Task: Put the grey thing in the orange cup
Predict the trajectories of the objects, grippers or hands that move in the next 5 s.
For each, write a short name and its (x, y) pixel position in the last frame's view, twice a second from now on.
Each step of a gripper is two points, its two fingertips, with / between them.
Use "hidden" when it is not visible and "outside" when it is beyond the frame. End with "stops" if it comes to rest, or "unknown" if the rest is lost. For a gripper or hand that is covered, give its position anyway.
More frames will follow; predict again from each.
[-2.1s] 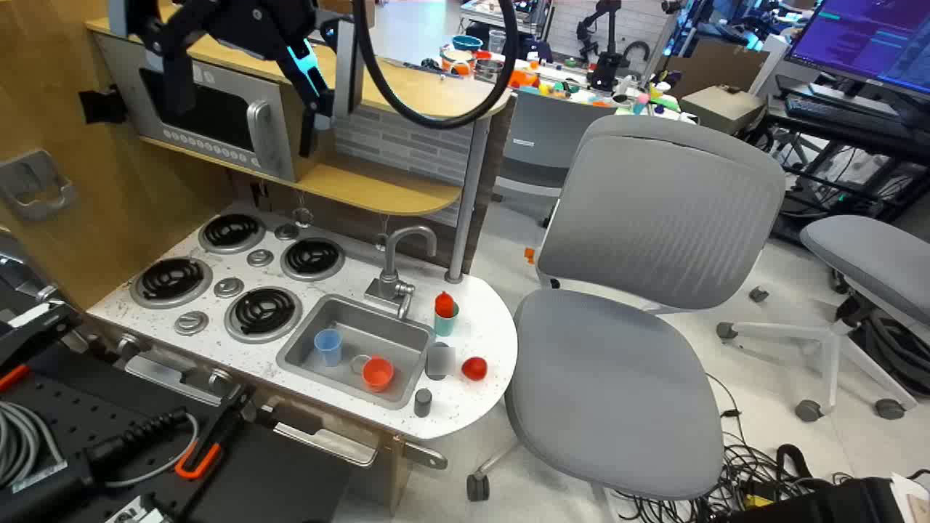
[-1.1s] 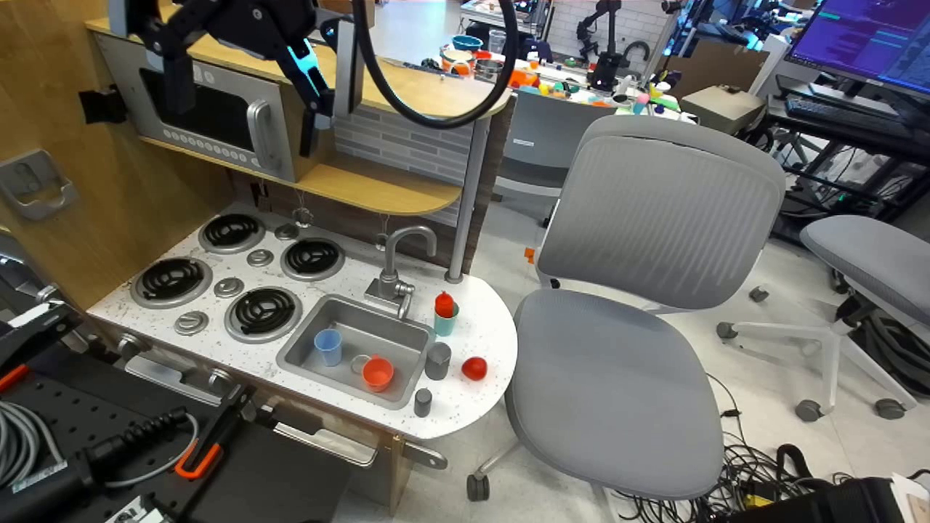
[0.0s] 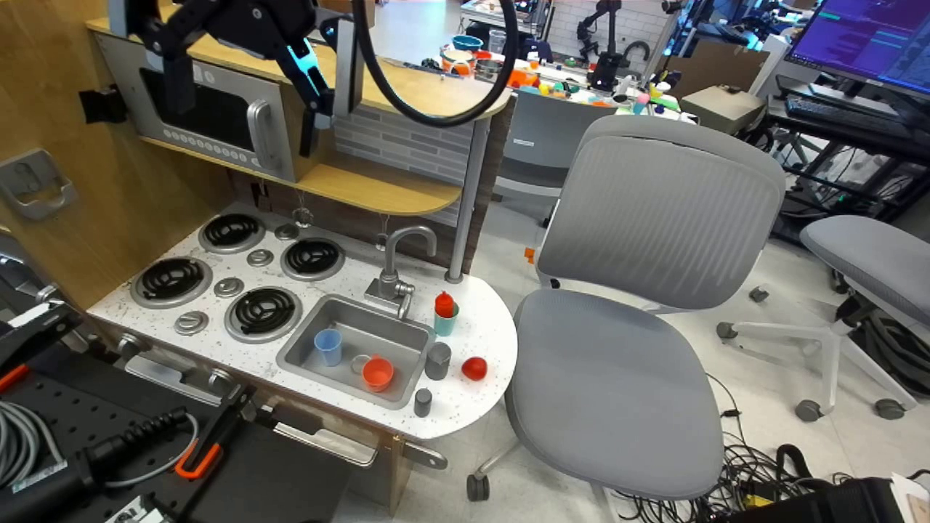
gripper: (308, 152)/(192, 113) (325, 161)/(211, 126) (401, 255)/(316, 233) (447, 326)/(377, 307) (474, 377)/(411, 363) (489, 409)/(428, 397) (483, 404)/(426, 396) (468, 399)/(414, 396) (455, 407)/(401, 404) (453, 404)/(402, 401) (439, 406)/(412, 403)

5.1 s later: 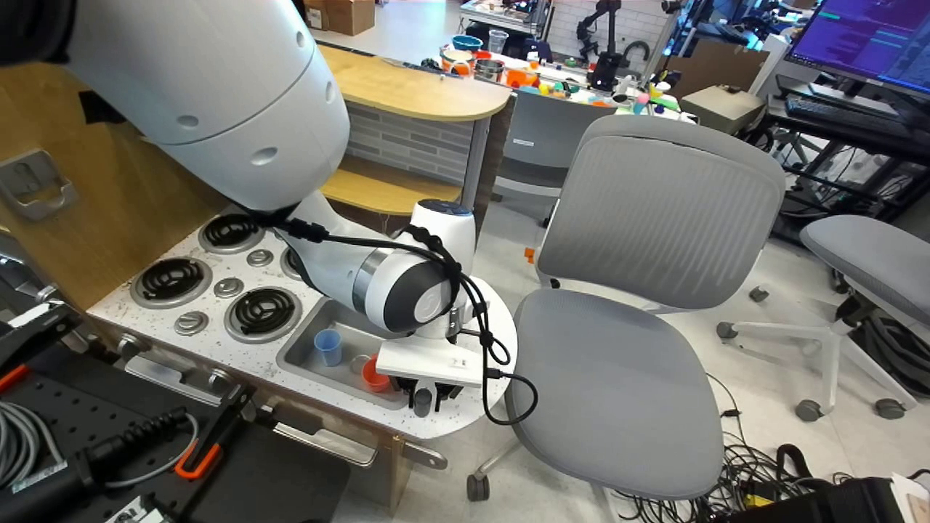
small grey cylinder: (423, 402) (411, 386) (398, 369) (386, 359) (374, 349) (375, 354) (378, 363) (381, 370) stops
gripper: (438, 406)/(414, 403) (435, 399)/(418, 396) (409, 373)/(392, 370) (394, 357)/(378, 355) (383, 349)/(367, 348) (385, 363)/(370, 361) (392, 369)/(376, 368) (408, 368)/(369, 364) (415, 352)/(369, 349) (405, 331)/(357, 327) (402, 350)/(349, 337)

